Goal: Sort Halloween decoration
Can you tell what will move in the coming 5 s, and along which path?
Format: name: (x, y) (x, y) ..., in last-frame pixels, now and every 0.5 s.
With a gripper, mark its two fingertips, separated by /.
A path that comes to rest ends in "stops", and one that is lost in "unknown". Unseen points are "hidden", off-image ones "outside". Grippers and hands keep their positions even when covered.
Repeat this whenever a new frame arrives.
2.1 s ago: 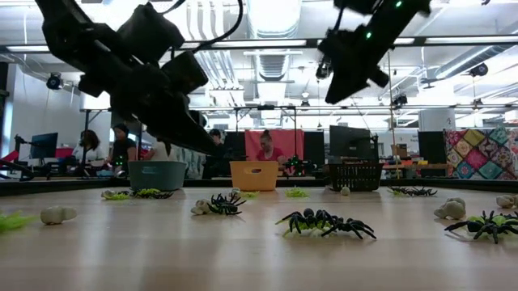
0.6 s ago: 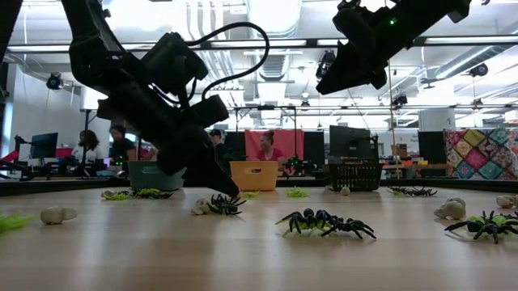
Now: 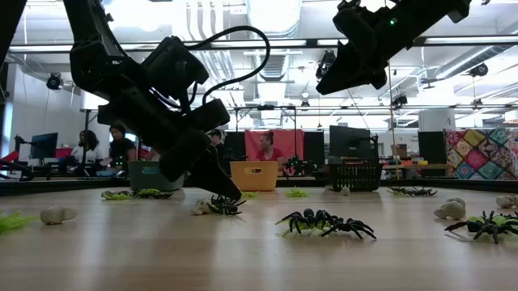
small white toy skull: (236, 197) (231, 179) (189, 103) (158, 145) hidden hidden hidden hidden hidden hidden hidden
robot's left gripper: (235, 203)/(235, 204) (233, 178)/(233, 178) (189, 105)/(189, 105) (158, 147)/(158, 147) (164, 161)/(167, 162) (169, 145)/(173, 145) (199, 96)/(202, 94) (208, 89)/(210, 86) stops
robot's right gripper: (318, 92)/(320, 93) (318, 92)/(320, 93) (318, 92)/(320, 94) (318, 92)/(320, 93) (318, 92)/(320, 94) (321, 93)/(323, 96) (392, 134)/(395, 136) (440, 149)/(444, 149) (417, 165)/(423, 165) (429, 186)/(434, 184) (423, 192)/(428, 190)

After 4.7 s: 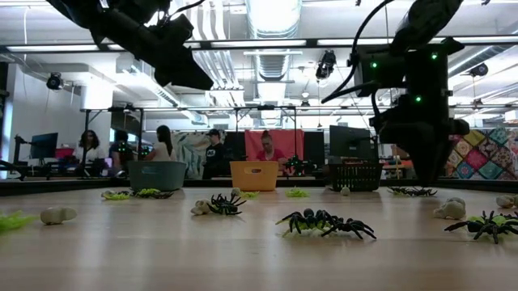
black and green toy bugs: (399, 191) (399, 191) (399, 191) (399, 191) (399, 191) (398, 191) (394, 191) (388, 191) stops
robot's right gripper: (428, 187)/(433, 184) (424, 194)/(429, 192) (424, 193)/(424, 193) (411, 169)/(411, 169) (431, 180)/(434, 180) (421, 192)/(429, 193) (424, 194)/(428, 194) (420, 188)/(420, 188) (425, 171)/(425, 171) (421, 170)/(421, 170) (405, 174)/(412, 176)

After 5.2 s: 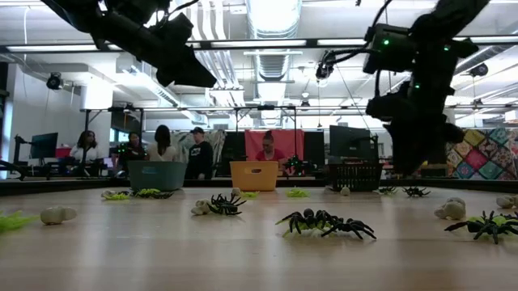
black toy spider: (414, 192) (414, 192) (414, 192) (414, 192) (414, 192) (413, 191) (413, 185) (380, 143) (321, 127) (261, 112) (259, 124)
robot's right gripper: (400, 174)/(408, 176) (401, 181)/(407, 180) (399, 177)/(403, 177) (400, 178)/(410, 176) (407, 193)/(416, 190) (409, 192)/(411, 191) (410, 185)/(410, 184) (374, 138)/(374, 138) (283, 95)/(283, 95) (259, 111)/(259, 111) (257, 121)/(258, 121)

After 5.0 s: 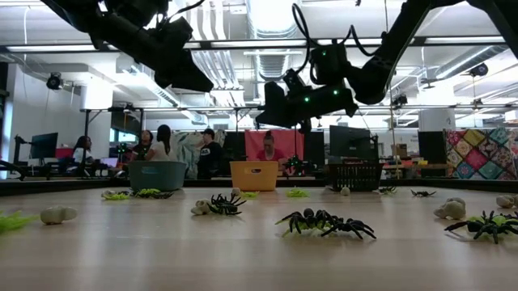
small white toy skull: (108, 195) (108, 195) (108, 195) (108, 195) (108, 195) (108, 195) (108, 195) (108, 195) (104, 195) (99, 195) (96, 196)
green toy spider: (117, 196) (117, 196) (117, 196) (117, 196) (117, 196) (117, 196) (117, 196) (117, 196) (124, 196) (131, 196) (134, 196)
robot's left gripper: (210, 90)/(212, 88) (210, 90)/(212, 88) (204, 100)/(205, 96) (163, 129)/(166, 124) (119, 141)/(123, 137) (100, 173)/(106, 172) (104, 190)/(110, 190) (108, 193)/(113, 194) (111, 193)/(112, 193) (113, 182)/(113, 182) (100, 182)/(100, 182)
robot's right gripper: (257, 121)/(258, 121) (255, 119)/(260, 122) (262, 108)/(267, 112) (282, 93)/(285, 98) stops

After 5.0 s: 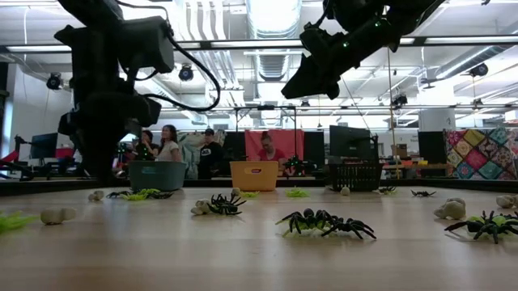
small white toy skull: (96, 196) (96, 196) (96, 196) (96, 194) (111, 170) (149, 126) (159, 148) hidden hidden hidden hidden
robot's left gripper: (100, 182)/(100, 182) (101, 185)/(106, 185) (95, 195)/(100, 196) (93, 200)/(95, 200) (106, 177)/(106, 177) (153, 123)/(153, 123) (160, 147)/(161, 147) (160, 162)/(164, 163) (163, 148)/(167, 148) (172, 114)/(171, 110) (167, 108)/(159, 104)
robot's right gripper: (282, 94)/(285, 97) (282, 94)/(285, 97) (282, 94)/(285, 97) (282, 94)/(285, 97) (282, 94)/(285, 97) (281, 88)/(283, 91) (281, 89)/(283, 91) (282, 89)/(284, 92) (283, 91)/(285, 94) (283, 91)/(285, 94) (282, 81)/(281, 84)

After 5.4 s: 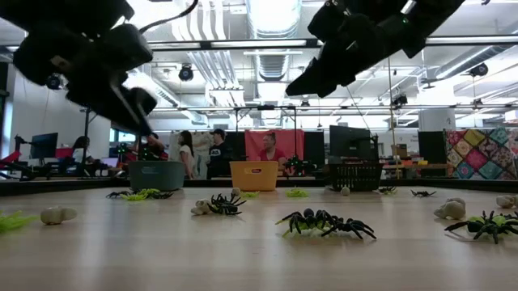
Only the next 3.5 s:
green toy spider: (134, 196) (134, 196) (134, 196) (134, 196) (134, 196) (138, 183) (167, 122) (215, 28)
robot's left gripper: (145, 135)/(134, 130) (130, 166)/(115, 166) (133, 186)/(119, 192) (137, 199)/(125, 206) (132, 201)/(126, 204) (129, 200)/(128, 201) (170, 116)/(170, 116) (215, 32)/(215, 32)
robot's right gripper: (289, 90)/(287, 92) (285, 85)/(283, 88) (285, 85)/(283, 88) (286, 86)/(284, 89) (286, 86)/(284, 89) (286, 86)/(284, 88) (282, 80)/(280, 82) (256, 46)/(255, 49)

